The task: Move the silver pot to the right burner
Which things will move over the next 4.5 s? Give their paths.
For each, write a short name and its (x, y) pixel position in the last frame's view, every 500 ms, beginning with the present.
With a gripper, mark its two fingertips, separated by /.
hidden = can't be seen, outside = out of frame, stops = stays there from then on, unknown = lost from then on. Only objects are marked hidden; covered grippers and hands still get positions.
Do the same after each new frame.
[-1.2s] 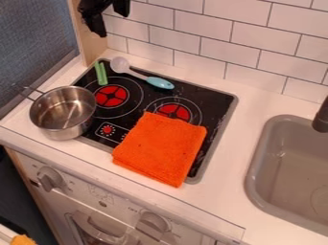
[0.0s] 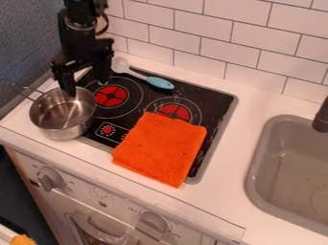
silver pot: (63, 112) (63, 112) (61, 113) (62, 108) (87, 94) (135, 85) (178, 82) (186, 92) (187, 95) (188, 97)
robot gripper: (72, 96)/(103, 83) (79, 106)/(100, 97) (84, 111)/(95, 106) (88, 106)/(93, 102) (112, 94)/(118, 91) (161, 88)/(166, 85) (204, 89)/(210, 86) (209, 95)/(216, 91) (200, 93)/(219, 86) (193, 92)/(221, 82)

